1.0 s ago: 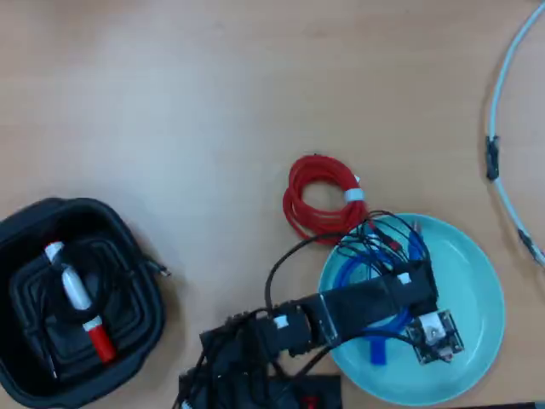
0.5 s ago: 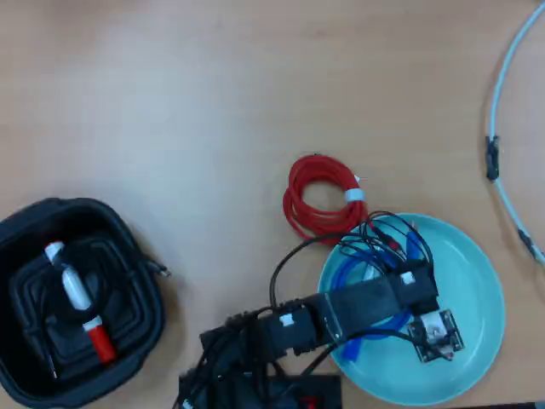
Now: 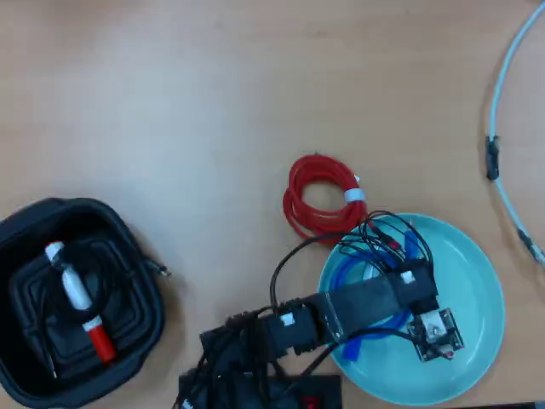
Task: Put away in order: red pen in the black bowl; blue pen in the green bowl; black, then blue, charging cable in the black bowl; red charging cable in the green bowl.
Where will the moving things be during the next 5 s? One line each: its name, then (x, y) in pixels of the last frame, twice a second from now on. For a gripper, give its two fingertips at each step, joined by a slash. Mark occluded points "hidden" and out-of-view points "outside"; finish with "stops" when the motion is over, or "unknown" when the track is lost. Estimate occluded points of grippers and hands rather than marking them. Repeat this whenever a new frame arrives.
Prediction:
coiled blue charging cable: (375, 291) (402, 293) stops
blue and white pen: (366, 295) (379, 293) stops
coiled red charging cable: (326, 201) (326, 201) (326, 201) (326, 201) (326, 201) (326, 200) (326, 198) (324, 197) (340, 199) (370, 203) (427, 277)
black robot gripper: (410, 285)/(399, 290) (465, 273)/(441, 280) (439, 207)/(424, 217) (335, 172)/(323, 191) (318, 189)/(301, 218) (314, 192)/(301, 214) (309, 195)/(301, 210) (304, 197)/(299, 206) (317, 197)/(312, 205) (342, 198)/(336, 205) (399, 266)/(390, 270)

